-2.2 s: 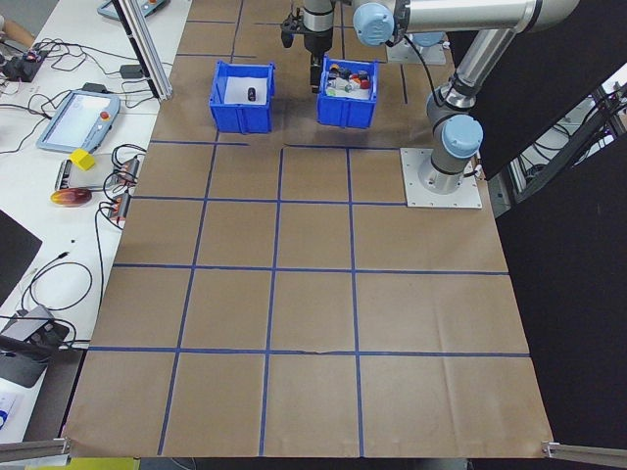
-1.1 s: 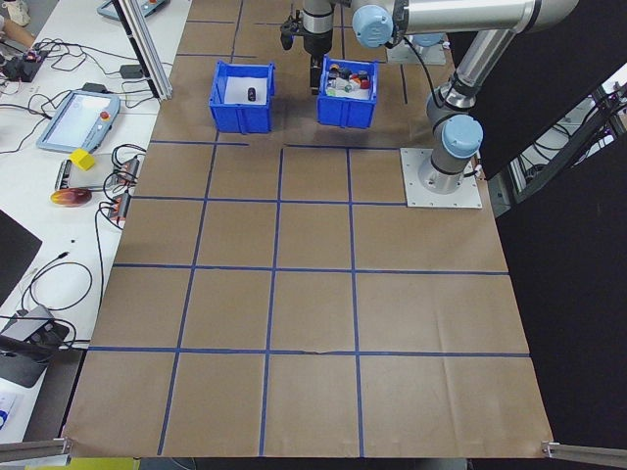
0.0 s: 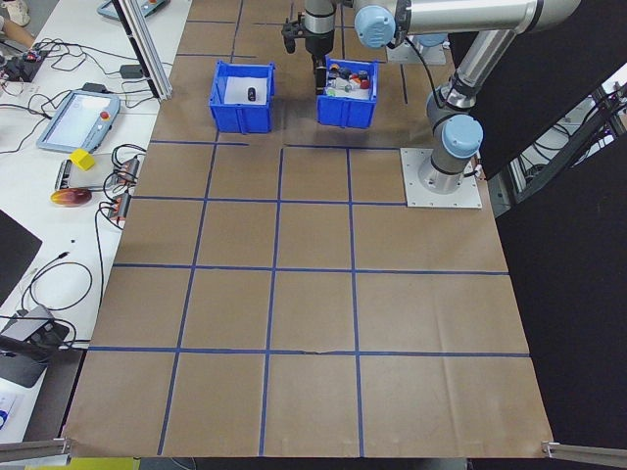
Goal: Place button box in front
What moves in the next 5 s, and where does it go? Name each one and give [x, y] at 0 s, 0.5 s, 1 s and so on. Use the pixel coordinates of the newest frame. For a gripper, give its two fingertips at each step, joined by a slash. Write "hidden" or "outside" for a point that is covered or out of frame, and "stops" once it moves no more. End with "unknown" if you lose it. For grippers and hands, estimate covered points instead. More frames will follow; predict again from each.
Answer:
blue bin of buttons: [347, 93] [347, 93] [347, 93] [347, 93] [347, 93] [347, 93] [347, 93] [347, 93] [345, 93] [340, 96] [333, 97]
blue bin with white liner: [242, 97] [242, 97] [242, 97] [242, 97] [242, 97] [242, 97] [233, 85] [222, 66] [214, 25] [232, 13] [251, 1]
left gripper: outside outside outside [257, 69]/[283, 70] [259, 78]/[280, 79] [261, 88]/[276, 87] [256, 78]/[268, 77] [248, 59]/[258, 59] [239, 14]/[247, 14] outside outside
right gripper: [319, 94]/[322, 88] [332, 87]/[343, 83] [345, 79]/[364, 78] [357, 72]/[384, 74] [360, 74]/[383, 76] [362, 78]/[382, 79] [364, 79]/[379, 80] [366, 80]/[377, 80] [366, 78]/[374, 78] [363, 79]/[371, 79] [357, 80]/[365, 80]

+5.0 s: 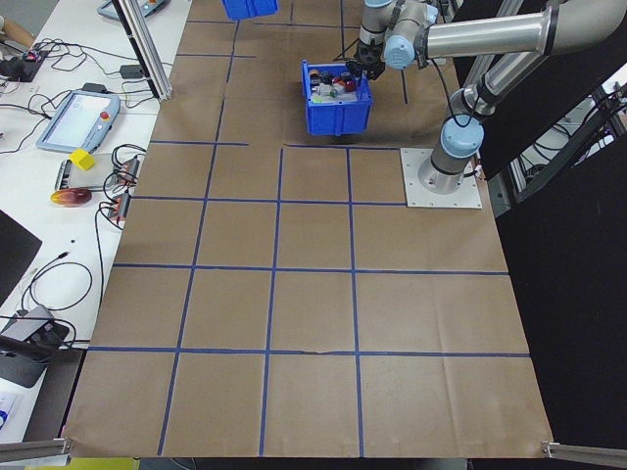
blue bin of buttons: [336, 98] [291, 86] [263, 82] [237, 79] [242, 84] [248, 89] stops
blue bin with white liner: [249, 1] [276, 3] hidden hidden hidden hidden hidden [298, 11] [306, 24] [314, 36] [318, 52]
right gripper: [360, 80]/[368, 80] [317, 70]/[326, 71] [289, 67]/[297, 68] [263, 65]/[270, 66] [265, 65]/[272, 66] [268, 65]/[276, 67] [271, 63]/[285, 70] [275, 62]/[294, 72] [287, 63]/[298, 65] [298, 65]/[302, 58] [302, 66]/[303, 56]

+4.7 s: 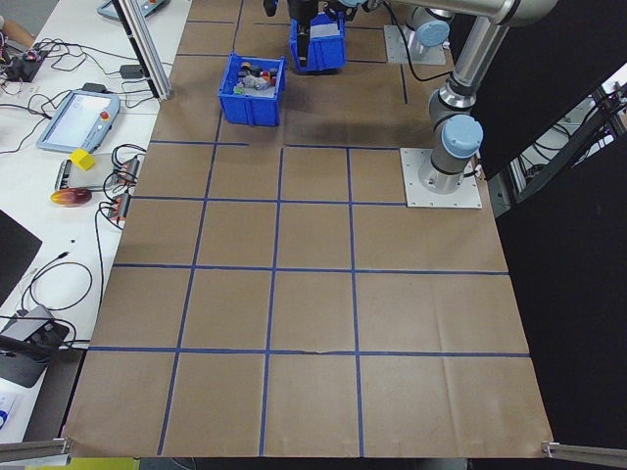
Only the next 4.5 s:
blue bin with white liner: [317, 41] [318, 58] [320, 72] [324, 78] [327, 80] stops
left gripper: [338, 23]/[344, 23] [340, 42]/[346, 42] [342, 57]/[350, 57] [345, 63]/[354, 63] [343, 62]/[358, 63] [340, 61]/[360, 62] [333, 38]/[354, 38] [326, 17]/[349, 17] outside outside

